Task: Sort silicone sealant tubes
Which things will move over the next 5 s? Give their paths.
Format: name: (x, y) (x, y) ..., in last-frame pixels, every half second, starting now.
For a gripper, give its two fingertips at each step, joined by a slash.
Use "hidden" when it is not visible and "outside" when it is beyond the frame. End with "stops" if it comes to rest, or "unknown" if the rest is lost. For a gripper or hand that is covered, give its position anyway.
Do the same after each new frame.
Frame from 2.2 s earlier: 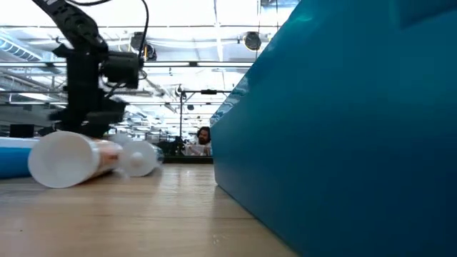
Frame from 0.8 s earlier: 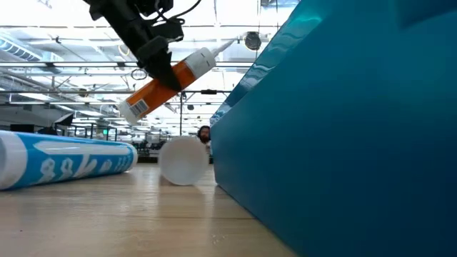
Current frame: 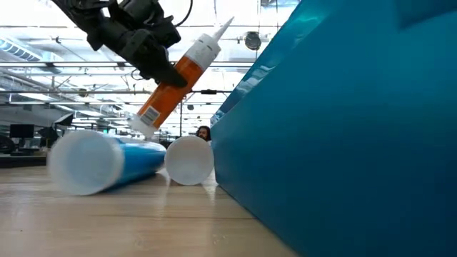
orange sealant tube: (176, 85) (171, 67) (137, 48) (142, 40) (150, 26) (151, 24) (158, 27) (168, 31) (183, 35) (201, 37) (203, 27)
blue and white sealant tube: (104, 161) (124, 162) (129, 162) stops
robot's left gripper: (193, 91)/(189, 86) (193, 71)/(183, 61) (152, 49)/(137, 38) (160, 37)/(147, 24) (170, 19)/(162, 7) (171, 22)/(163, 10) (171, 23)/(164, 12) (175, 26)/(169, 14) (210, 29)/(205, 18) (219, 34)/(216, 25) (220, 22)/(217, 11)
robot's right gripper: (281, 64)/(288, 64) (275, 65)/(279, 70) (277, 78)/(282, 80) (263, 68)/(271, 74) (271, 56)/(280, 75) (267, 75)/(278, 94) (254, 48)/(260, 67) (243, 43)/(250, 60) (217, 45)/(225, 63) (195, 29)/(201, 51) (191, 21)/(199, 43)

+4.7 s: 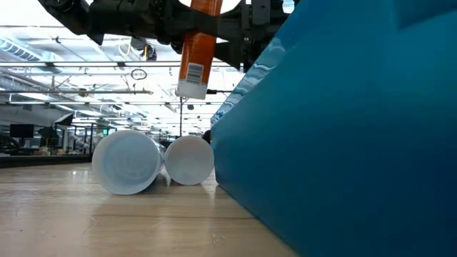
orange sealant tube: (201, 36) (204, 26) (208, 24) (210, 24) (210, 29) (219, 30) (239, 34) (276, 47) (300, 57) hidden hidden
robot's left gripper: (220, 31)/(216, 21) (220, 14)/(215, 2) (228, 21)/(223, 9) (229, 16)/(224, 3) (229, 18)/(223, 3) (212, 15)/outside (196, 34)/(192, 19) (195, 41)/(192, 29) stops
robot's right gripper: (192, 23)/(199, 45) (191, 23)/(199, 44) (191, 24)/(199, 45) (191, 29)/(198, 48) (193, 34)/(197, 45) (194, 41)/(198, 53) (235, 27)/(235, 52) (286, 27)/(292, 67) (357, 44)/(371, 87) (393, 87)/(407, 131) (375, 43)/(389, 124)

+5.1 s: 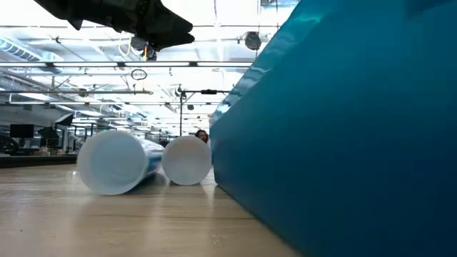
blue and white sealant tube: (119, 162) (104, 161) (91, 161) stops
blue plastic bin: (350, 131) (345, 131) (345, 131) (345, 131) (345, 131) (345, 131) (345, 131) (343, 130) (340, 130) stops
robot's left gripper: (196, 39)/(194, 29) (196, 39)/(194, 29) (196, 40)/(194, 30) (191, 54)/(189, 40) (191, 97)/(188, 85) (194, 126)/(183, 121) (197, 92)/(183, 99) (216, 126)/(200, 140) (206, 129)/(195, 144) (210, 103)/(197, 125) (193, 123)/(183, 141)
robot's right gripper: (375, 40)/(389, 124) outside/(352, 84) outside/(294, 50) (264, 16)/(245, 52) (261, 31)/(251, 43) (252, 45)/(247, 51) (252, 46)/(246, 52) (252, 40)/(246, 49) (253, 34)/(247, 45) stops

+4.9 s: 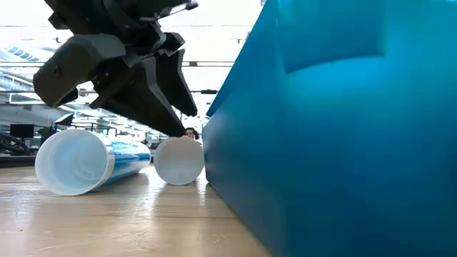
orange sealant tube: (179, 161) (173, 159) (158, 158) (163, 157) (164, 157) (164, 157) (163, 157) (161, 156) (141, 152) (130, 156) (128, 157)
blue and white sealant tube: (91, 161) (83, 161) (41, 159) (15, 158) (0, 157) stops
robot's left gripper: (197, 116)/(185, 135) (168, 138)/(160, 156) (121, 136)/(118, 154) (121, 110)/(121, 123) (167, 117)/(176, 117) (165, 147)/(174, 148) (159, 163)/(168, 167) (151, 154)/(155, 158) (148, 109)/(152, 111) (146, 77)/(147, 77) (137, 137)/(135, 146)
robot's right gripper: (254, 37)/(247, 45) (254, 37)/(247, 45) (254, 37)/(247, 45) (255, 42)/(248, 49) (257, 60)/(254, 59) (263, 82)/(260, 78) (262, 82)/(260, 79) (262, 81)/(259, 78) (260, 79)/(258, 76) (257, 74)/(256, 72) (257, 74)/(256, 72)

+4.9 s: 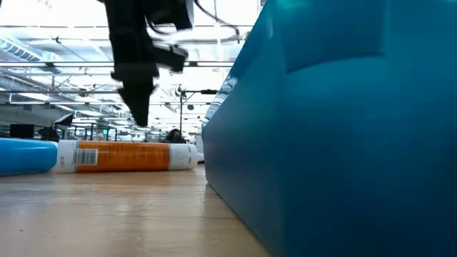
orange sealant tube: (128, 157) (128, 157) (136, 125) (152, 71) (153, 44) (148, 40) (152, 45) (157, 50) (168, 53) (190, 54) (196, 51)
robot's left gripper: (140, 125)/(140, 131) (130, 174)/(126, 185) (141, 136)/(141, 138) (171, 53)/(170, 45) (167, 53)/(159, 41) (170, 40)/(164, 30) (173, 48)/(170, 38) (174, 50)/(171, 39) (181, 54)/(179, 44) (214, 60)/(214, 55) (207, 52)/(207, 46)
robot's right gripper: (257, 74)/(256, 72) (257, 74)/(256, 72) (257, 74)/(256, 72) (258, 76)/(257, 74) (257, 83)/(259, 83) (241, 59)/(248, 66) (223, 44)/(229, 56) (191, 28)/(197, 43) (176, 3)/(179, 24) (175, 9)/(179, 29) (177, 15)/(180, 33)

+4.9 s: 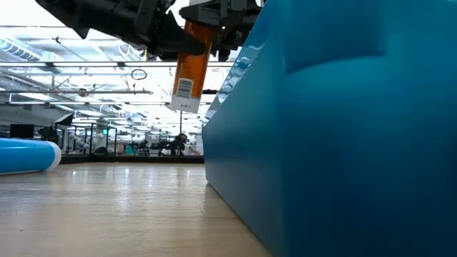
orange sealant tube: (196, 51) (195, 51) (194, 51) (194, 54) (198, 59) (256, 21) hidden hidden hidden hidden hidden
robot's left gripper: (209, 53)/(209, 47) (207, 52)/(207, 46) (207, 52)/(207, 46) (206, 57)/(205, 50) (183, 45)/(179, 37) (171, 49)/(165, 42) (173, 55)/(168, 50) (175, 53)/(171, 49) (181, 37)/(180, 33) stops
robot's right gripper: (177, 15)/(180, 33) (177, 16)/(180, 34) (177, 20)/(179, 31) (177, 23)/(179, 34) (180, 30)/(182, 41) outside/(221, 5) outside outside outside/(312, 34) (312, 33)/(329, 66) (316, 62)/(334, 92)

